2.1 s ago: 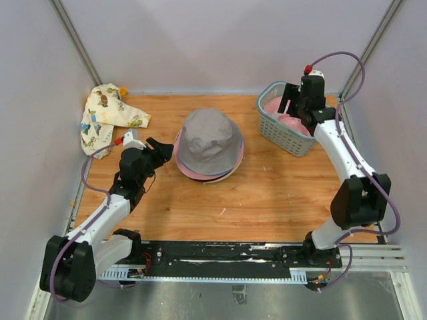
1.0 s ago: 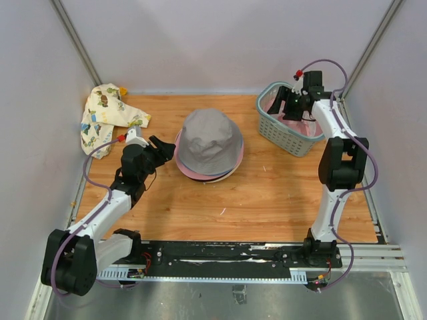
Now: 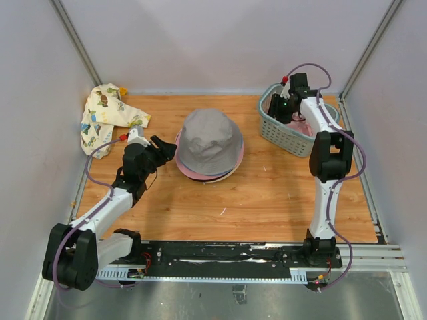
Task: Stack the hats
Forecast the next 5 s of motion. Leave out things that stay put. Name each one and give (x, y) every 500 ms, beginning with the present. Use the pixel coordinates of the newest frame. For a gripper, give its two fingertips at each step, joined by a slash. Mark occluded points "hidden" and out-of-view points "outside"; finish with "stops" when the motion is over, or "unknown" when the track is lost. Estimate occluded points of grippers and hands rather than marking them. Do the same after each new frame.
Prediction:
light pink bucket hat: (298, 119) (301, 120) (300, 121) (298, 122) (297, 122) (295, 123) (295, 121) (297, 112) (299, 95) (299, 94) (289, 92)
beige bucket hat: hidden hidden hidden hidden hidden hidden hidden hidden (294, 107) (289, 104) (272, 97)
robot's left gripper: (165, 149)/(175, 145) (166, 149)/(176, 144) (167, 149)/(176, 144) (167, 149)/(176, 144) (167, 148)/(175, 143) (166, 146)/(175, 142) (166, 147)/(175, 142) (166, 146)/(175, 142) (163, 138)/(171, 134) (162, 118)/(171, 117) (196, 111)/(203, 116)
robot's right gripper: (266, 122)/(274, 124) (274, 117)/(275, 117) (268, 119)/(281, 120) (269, 132)/(280, 133) (275, 130)/(275, 130) (275, 125)/(294, 126) (273, 143)/(290, 143) (278, 139)/(279, 139) (284, 101)/(285, 101) (283, 96)/(284, 96) (269, 92)/(269, 92)

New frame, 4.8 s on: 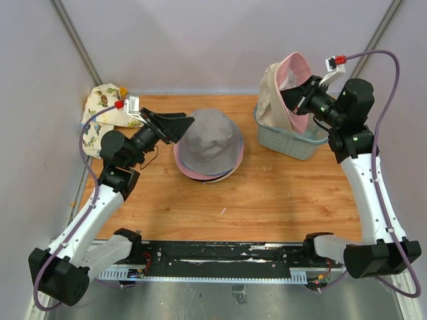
light pink bucket hat: (292, 92) (285, 92) (277, 92) (281, 95) (287, 100) (292, 103) (291, 101) (292, 105) (294, 108) stops
beige bucket hat: (275, 98) (267, 96) (259, 95) (266, 94) (277, 94) (286, 93) (288, 90) (291, 89) (292, 92) (293, 94) (288, 83)
robot's left gripper: (185, 114)/(192, 117) (221, 111)/(229, 121) (233, 113)/(247, 124) (243, 107)/(243, 107) (268, 90)/(268, 90) (273, 88)/(273, 88) (275, 73)/(275, 73) (281, 74)/(281, 74) (282, 78)/(282, 78) (284, 80)/(284, 80) (286, 81)/(286, 81)
robot's right gripper: (276, 93)/(276, 93) (258, 92)/(259, 92) (256, 91)/(256, 91) (261, 89)/(261, 89) (288, 76)/(288, 77) (295, 83)/(295, 84) (305, 94)/(309, 101) (314, 96)/(321, 104) (311, 112)/(317, 120) (310, 112)/(316, 120) (310, 103)/(312, 107)

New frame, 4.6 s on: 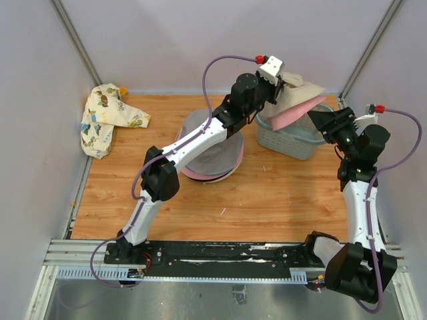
beige bucket hat: (294, 94) (287, 82) (280, 69) (266, 69) (242, 87) (217, 106) (207, 110) (200, 109) (194, 108) (199, 115) (207, 124)
robot's left gripper: (284, 80)/(284, 80) (286, 81)/(286, 81) (275, 62)/(275, 62) (248, 37)/(248, 37) (211, 52)/(211, 52) (203, 98)/(203, 98) (196, 97)/(197, 98) (187, 98)/(189, 99) (179, 87)/(181, 88) (183, 89)/(184, 90) (208, 114)/(209, 114)
robot's right gripper: (310, 112)/(316, 120) (310, 103)/(311, 105) (309, 115)/(309, 115) (311, 121)/(312, 122) (314, 124)/(314, 125) (313, 127)/(313, 127) (312, 127)/(312, 128) stops

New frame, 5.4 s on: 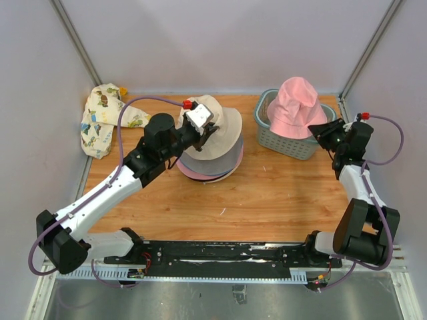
robot's left gripper: (215, 125)/(217, 127) (216, 126)/(222, 132) (213, 124)/(222, 133) (207, 122)/(219, 133) (164, 124)/(180, 125) (149, 148)/(163, 137) (159, 150)/(169, 141) (170, 148)/(175, 139) (178, 146)/(179, 140) (178, 143)/(178, 143) (178, 145)/(178, 145)
robot's right gripper: (310, 126)/(312, 130) (312, 117)/(322, 128) (271, 119)/(284, 123) (244, 121)/(256, 124) (236, 116)/(245, 120) (237, 119)/(238, 119) (239, 124)/(239, 124) (240, 129)/(241, 129) (240, 130)/(241, 130) (241, 134)/(242, 134) (243, 137)/(243, 137)

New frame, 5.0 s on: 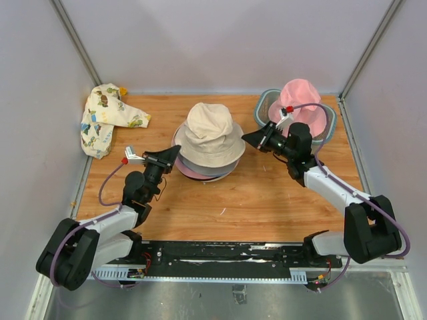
robot's left gripper: (178, 145)/(178, 145) (180, 149)/(180, 149) (182, 148)/(182, 148) (180, 151)/(180, 151) (182, 156)/(182, 156) (176, 162)/(177, 160) (169, 163)/(173, 157) (163, 134)/(170, 128) (192, 89)/(203, 89) (188, 100)/(201, 99) (157, 119)/(171, 113)
robot's right gripper: (243, 137)/(243, 137) (244, 138)/(244, 139) (242, 141)/(243, 141) (243, 139)/(243, 139) (235, 125)/(235, 125) (229, 115)/(236, 116) (244, 128)/(255, 130) (275, 109)/(296, 110) (294, 109)/(317, 113) (283, 97)/(304, 98) (289, 93)/(289, 93)

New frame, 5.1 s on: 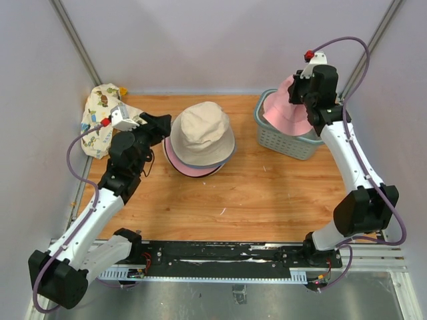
light pink bucket hat: (290, 106) (269, 90) (217, 106) (204, 117) (202, 124) (202, 127) (202, 128) (202, 129) (202, 129) (200, 129) (204, 129)
robot's left gripper: (155, 122)/(168, 114) (159, 136)/(170, 128) (166, 138)/(176, 130) (168, 137)/(176, 130) (156, 148)/(160, 141) (163, 142)/(163, 136) (172, 140)/(171, 134) (175, 138)/(173, 133) (177, 134)/(177, 134) (172, 133)/(172, 133) (173, 136)/(173, 136)
robot's right gripper: (290, 89)/(291, 89) (275, 72)/(275, 71) (222, 85)/(223, 85) (198, 103)/(199, 103) (189, 113)/(189, 113) (190, 117)/(190, 116) (188, 118)/(188, 118) (188, 120)/(189, 119) (188, 121)/(188, 121) (196, 137)/(214, 124) (237, 138)/(256, 132)

